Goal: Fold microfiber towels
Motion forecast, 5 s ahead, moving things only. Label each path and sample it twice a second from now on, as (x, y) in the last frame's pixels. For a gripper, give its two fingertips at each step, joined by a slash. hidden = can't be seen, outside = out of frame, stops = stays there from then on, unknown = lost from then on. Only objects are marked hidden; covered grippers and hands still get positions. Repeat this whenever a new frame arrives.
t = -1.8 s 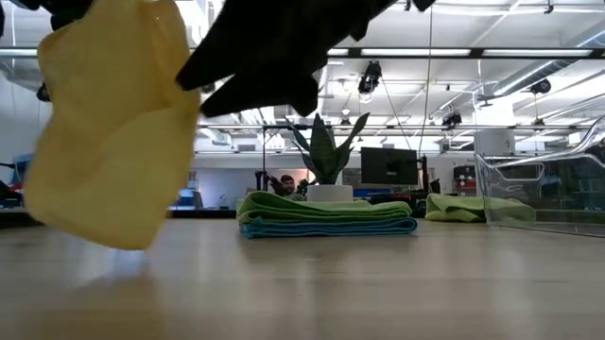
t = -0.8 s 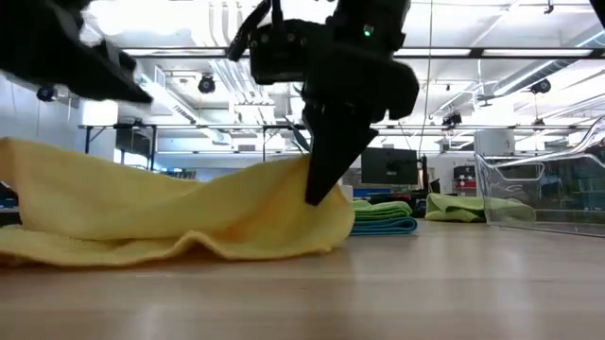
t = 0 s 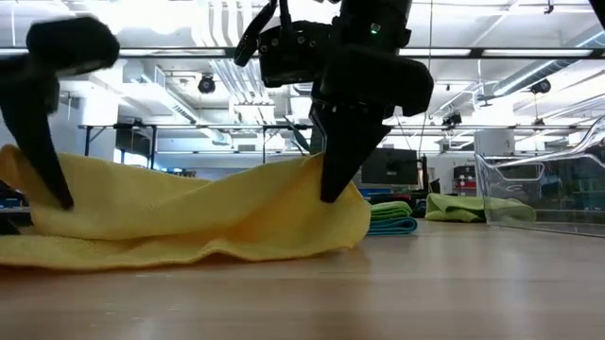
yellow microfiber towel: (184, 215) (193, 217) (227, 142) (279, 150) (299, 140) (300, 95) (301, 84) (304, 166) (307, 244) stops
robot's left gripper: (71, 205)/(27, 229) (131, 203)/(125, 207) outside outside (191, 117)/(191, 117) outside outside outside (192, 216)/(191, 217) (235, 185)/(232, 192) (257, 169)/(254, 175)
robot's right gripper: (327, 199)/(327, 199) (333, 197)/(333, 197) (375, 75)/(375, 75) outside (388, 124)/(388, 124) outside outside (405, 30)/(405, 30) (392, 161)/(392, 161) stops

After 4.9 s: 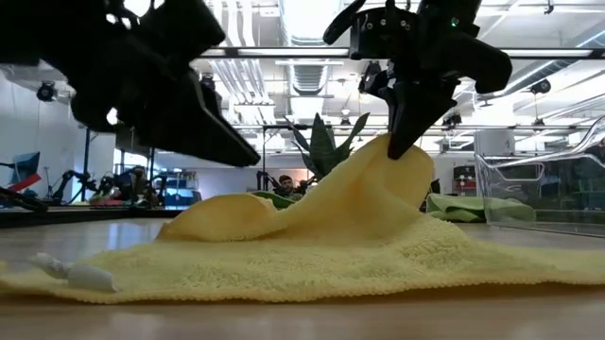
yellow microfiber towel: (310, 246) (310, 246) (305, 238) (293, 218) (289, 210) (293, 208) (296, 213) (297, 223) (288, 244) (288, 245) (279, 243)
robot's left gripper: (257, 162)/(254, 165) (266, 196)/(265, 213) (262, 201)/(262, 202) (216, 130)/(216, 130) (199, 144)/(199, 144) (183, 134)/(183, 134) (143, 142)/(143, 142) (112, 194)/(112, 194) (95, 195)/(95, 195) (81, 170)/(29, 176) (177, 225)/(157, 243)
robot's right gripper: (391, 158)/(391, 158) (394, 158)/(394, 158) (398, 159)/(398, 159) (384, 161)/(384, 161) (377, 149)/(377, 149) (405, 153)/(405, 153) (416, 201)/(416, 201) (423, 201)/(423, 201) (424, 192)/(410, 202) (461, 252)/(440, 241) (471, 242)/(444, 233)

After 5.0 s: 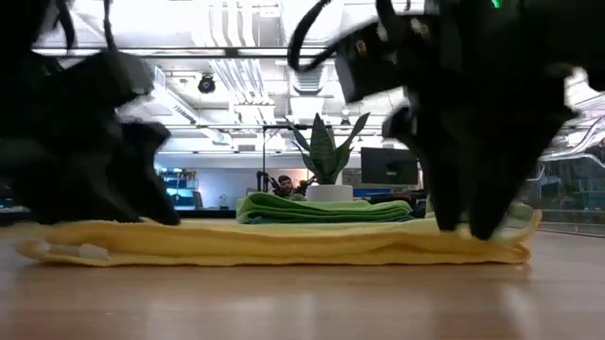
yellow microfiber towel: (279, 243) (263, 242) (256, 244) (255, 248) (255, 253) (255, 253) (255, 253) (257, 253) (265, 251) (398, 235) (405, 226)
robot's left gripper: (177, 225)/(157, 243) (171, 237)/(148, 253) (195, 220)/(174, 229) (195, 161)/(169, 162) (213, 76)/(205, 60) (191, 145)/(179, 136) (188, 247)/(181, 257) (204, 226)/(199, 233) (191, 157)/(174, 149) (244, 202)/(246, 202) (344, 215)/(353, 217)
robot's right gripper: (471, 242)/(444, 233) (488, 218)/(465, 208) (380, 238)/(378, 228) (374, 164)/(373, 167) (392, 133)/(402, 145) (441, 164)/(460, 170) (423, 233)/(452, 242) (415, 252)/(448, 249) (434, 256)/(440, 254) (482, 192)/(482, 192) (475, 157)/(475, 157)

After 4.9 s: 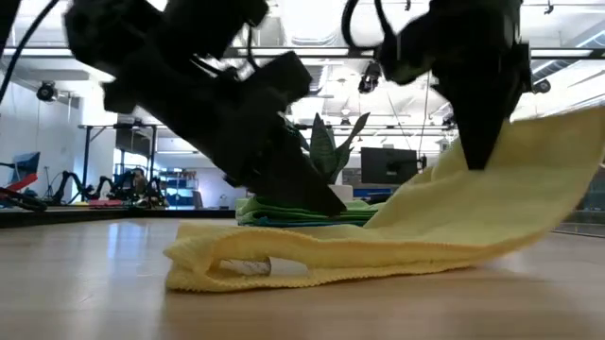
yellow microfiber towel: (402, 229) (416, 217) (419, 211) (408, 201) (393, 197) (373, 213) (361, 224) (345, 228) (327, 231) (326, 241) (336, 243)
robot's left gripper: (335, 210)/(343, 212) (346, 237)/(353, 245) (299, 171)/(305, 170) (259, 232)/(265, 241) (264, 230)/(270, 238) (259, 192)/(263, 195) (209, 256)/(204, 260) (220, 262)/(218, 268) (203, 258)/(197, 264) (109, 244)/(71, 242) (242, 188)/(241, 183)
robot's right gripper: (477, 169)/(478, 169) (464, 147)/(464, 147) (468, 151)/(469, 151) (424, 126)/(424, 126) (381, 129)/(381, 129) (334, 162)/(334, 163) (311, 192)/(312, 192) (278, 202)/(278, 202) (216, 149)/(242, 172) (269, 156)/(294, 177) (395, 239)/(397, 234)

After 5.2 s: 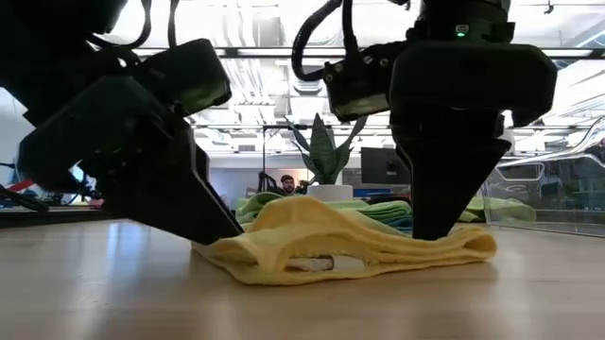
yellow microfiber towel: (340, 244) (348, 244) (348, 244) (356, 246) (364, 243) (382, 212) (363, 181) (353, 182) (336, 174) (332, 185) (329, 195)
robot's left gripper: (241, 242)/(240, 249) (258, 184)/(258, 178) (272, 221)/(274, 221) (261, 282)/(257, 293) (265, 235)/(259, 245) (241, 113)/(241, 114) (238, 141)/(243, 150) (262, 213)/(266, 228) (263, 210)/(267, 224) stops
robot's right gripper: (436, 269)/(431, 258) (420, 195)/(428, 197) (422, 246)/(441, 251) (390, 237)/(412, 243) (409, 249)/(411, 250) (389, 151)/(389, 151) (339, 135)/(339, 135) (336, 143)/(336, 143) (309, 143)/(309, 143) (299, 162)/(299, 162) (304, 195)/(304, 195)

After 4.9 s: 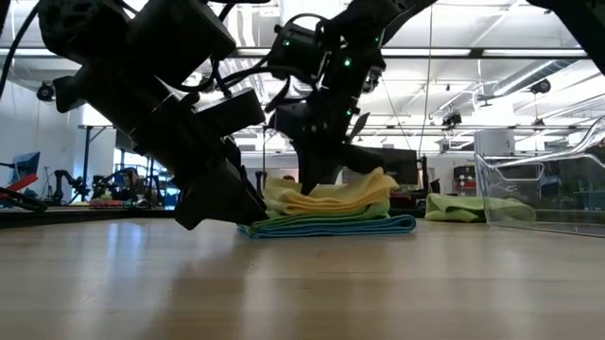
yellow microfiber towel: (329, 195) (328, 196) (327, 195) (327, 196) (327, 197) (327, 198) (329, 200) (331, 202) (323, 201) (286, 201) (197, 201)
folded green towel: (317, 214) (317, 214) (314, 212) (315, 213) (320, 213) (320, 213) (320, 214) (320, 214) (316, 214) (279, 214) (190, 213)
folded blue towel: (327, 228) (327, 228) (327, 228) (327, 228) (327, 228) (327, 228) (326, 228) (324, 228) (321, 228) (285, 227) (195, 226)
robot's left gripper: (263, 209)/(268, 223) (263, 209)/(268, 223) (270, 168)/(277, 176) (291, 172)/(301, 177) (294, 204)/(303, 212) (293, 202)/(302, 210) (286, 146)/(294, 149) (274, 202)/(281, 208) (261, 163)/(268, 165) (284, 218)/(293, 222) (167, 217)/(172, 222)
robot's right gripper: (302, 193)/(302, 193) (297, 203)/(294, 200) (345, 156)/(339, 154) (398, 198)/(394, 197) (353, 178)/(351, 178) (384, 172)/(381, 172) (368, 210)/(364, 209) (326, 182)/(324, 180) (315, 171)/(314, 169) (365, 126)/(362, 127) (380, 132)/(375, 133)

